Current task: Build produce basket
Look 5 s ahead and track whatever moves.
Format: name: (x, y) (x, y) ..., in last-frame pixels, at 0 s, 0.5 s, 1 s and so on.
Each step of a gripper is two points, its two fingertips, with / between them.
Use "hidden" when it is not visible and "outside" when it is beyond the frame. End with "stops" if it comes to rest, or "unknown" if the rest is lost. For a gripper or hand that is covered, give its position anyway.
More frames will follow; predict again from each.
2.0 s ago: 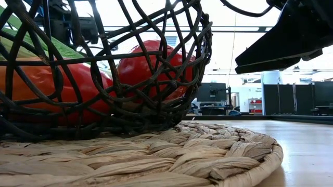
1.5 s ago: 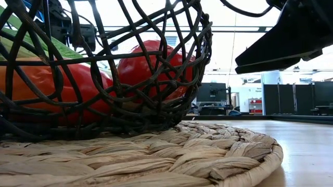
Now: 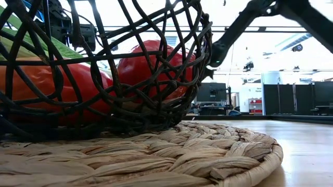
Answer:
red tomato: hidden hidden hidden hidden hidden hidden (136, 49) (129, 24) (109, 22) (94, 30) (96, 34)
right gripper: (180, 91)/(191, 94) (161, 96)/(175, 98) (143, 101)/(158, 102) (137, 107)/(151, 107) (138, 110)/(149, 110) (132, 87)/(143, 89) (126, 54)/(139, 59) (107, 24)/(136, 33) (74, 26)/(120, 34) (55, 29)/(117, 39) (122, 3)/(148, 17)

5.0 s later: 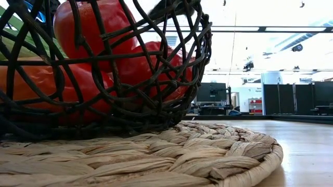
red tomato: (96, 34) (78, 30) (53, 25) (39, 23) (39, 23) (39, 23) (39, 23) (39, 23) (40, 24) (32, 13) (32, 13)
green pepper: hidden hidden hidden hidden hidden hidden (195, 90) (176, 22) (119, 20) (78, 53) (78, 53)
black wicker basket: (78, 65) (65, 64) (48, 62) (39, 61) (39, 61) (39, 61) (39, 61) (39, 61) (38, 62) stops
round woven placemat: (117, 156) (111, 157) (100, 158) (94, 159) (94, 159) (94, 159) (94, 159) (94, 159) (92, 159) stops
red bell pepper: (155, 73) (140, 71) (119, 69) (107, 68) stops
long orange-red pepper: (42, 91) (25, 91) (9, 89) (3, 87) (3, 87) (3, 87) (3, 87) (3, 87) (3, 88) (3, 91) (3, 91)
pale green celery: (29, 46) (17, 46) hidden hidden hidden hidden hidden hidden hidden (5, 49) (5, 49)
right gripper: (122, 3)/(148, 17) (143, 59)/(165, 66) (147, 94)/(165, 96) (140, 102)/(155, 103) (142, 110)/(153, 110) (155, 107)/(164, 107) (183, 94)/(193, 94) (161, 25)/(174, 31) (101, 21)/(125, 30) (70, 34)/(107, 44) (107, 3)/(131, 19)

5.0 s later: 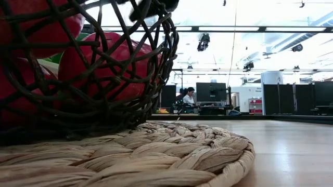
red tomato: (32, 13) (32, 13) (35, 13) (71, 23) (165, 52) (169, 54) (171, 55) (159, 55) stops
green pepper: (78, 53) (78, 53) (80, 55) (97, 66) (126, 70) (130, 71) (133, 72) (126, 72) stops
black wicker basket: (36, 63) (36, 63) (37, 64) (53, 66) (100, 71) (108, 73) (112, 74) (103, 74) stops
round woven placemat: (91, 159) (91, 159) (92, 159) (104, 154) (139, 142) (152, 140) (160, 139) (147, 139) stops
red bell pepper: (108, 69) (108, 69) (111, 70) (132, 75) (166, 86) (169, 88) (171, 89) (164, 89) stops
long orange-red pepper: (3, 91) (3, 91) (6, 91) (38, 94) (119, 95) (124, 96) (127, 96) (116, 96) stops
pale green celery: (5, 49) (5, 49) (6, 50) (14, 50) (40, 44) (48, 44) (52, 44) (45, 45) stops
right gripper: (107, 3)/(131, 19) (192, 25)/(184, 55) (186, 93)/(189, 98) (177, 125)/(181, 127) (209, 118)/(213, 120) (236, 101)/(238, 102) (264, 102)/(266, 103) (255, 123)/(259, 124) (254, 123)/(258, 124) (251, 120)/(254, 122) (245, 116)/(248, 119)

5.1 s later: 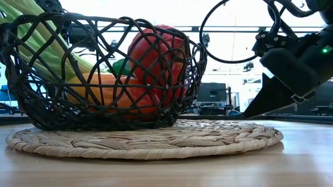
right gripper: (243, 115)/(246, 118) (243, 115)/(246, 118) (243, 115)/(246, 118) (243, 115)/(246, 118) (242, 114)/(244, 117) (239, 114)/(241, 116) (245, 101)/(248, 104) (253, 87)/(255, 89) (276, 48)/(291, 64) (285, 31)/(301, 49) (283, 28)/(300, 47)

